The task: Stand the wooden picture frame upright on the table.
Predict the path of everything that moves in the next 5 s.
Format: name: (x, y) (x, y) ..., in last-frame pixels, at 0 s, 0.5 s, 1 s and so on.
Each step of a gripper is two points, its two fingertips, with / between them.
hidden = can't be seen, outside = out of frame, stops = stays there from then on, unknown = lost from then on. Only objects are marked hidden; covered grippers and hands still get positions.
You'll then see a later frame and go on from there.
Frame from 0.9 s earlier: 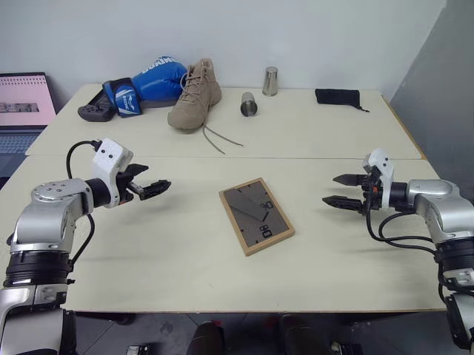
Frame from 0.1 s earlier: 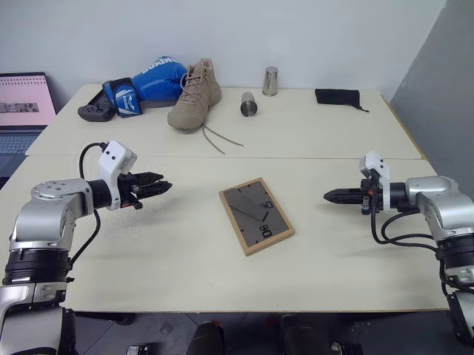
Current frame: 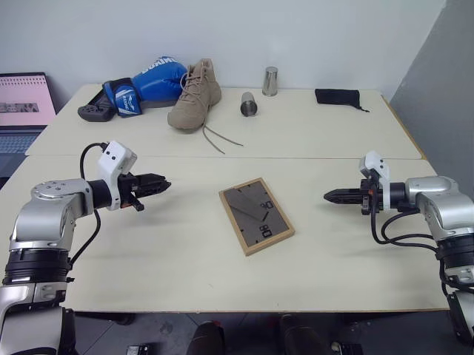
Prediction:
wooden picture frame: (256, 216) (256, 216) (254, 215) (250, 214) (250, 214) (247, 214) (246, 213) (245, 212) (243, 204) (234, 171) (232, 167)
left gripper: (165, 178)/(171, 184) (197, 199)/(200, 203) (220, 203)/(222, 206) (224, 201)/(225, 203) (218, 217)/(221, 216) (222, 220)/(226, 217) (226, 222)/(230, 220) (229, 224)/(233, 223) (231, 218)/(235, 217) (225, 190)/(229, 186) (224, 187)/(228, 183)
right gripper: (324, 195)/(324, 197) (308, 212)/(307, 214) (289, 227)/(288, 229) (286, 229)/(285, 231) (289, 213)/(288, 214) (290, 213)/(289, 214) (280, 210)/(279, 212) (270, 207)/(269, 209) (265, 198)/(264, 203) (261, 163)/(256, 181) (235, 158)/(229, 182)

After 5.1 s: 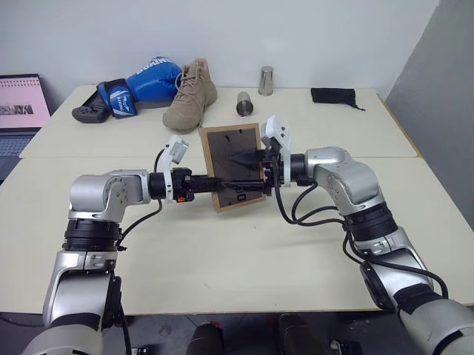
wooden picture frame: (233, 167) (232, 169) (228, 169) (232, 182) (236, 195) (244, 201) (248, 204) (252, 206) (255, 202) (262, 192) (253, 141)
left gripper: (224, 187)/(228, 183) (224, 190)/(227, 186) (220, 189)/(224, 186) (221, 199)/(224, 195) (222, 209)/(225, 205) (229, 215)/(233, 211) (233, 219)/(237, 215) (237, 221)/(241, 217) (232, 215)/(238, 209) (205, 189)/(213, 180) (192, 171)/(213, 189)
right gripper: (229, 158)/(223, 183) (240, 150)/(231, 174) (235, 155)/(230, 181) (262, 158)/(258, 187) (289, 160)/(287, 194) (273, 162)/(273, 194) (263, 165)/(266, 196) (253, 172)/(261, 196) (259, 177)/(263, 191) (270, 173)/(273, 186) (256, 160)/(250, 169)

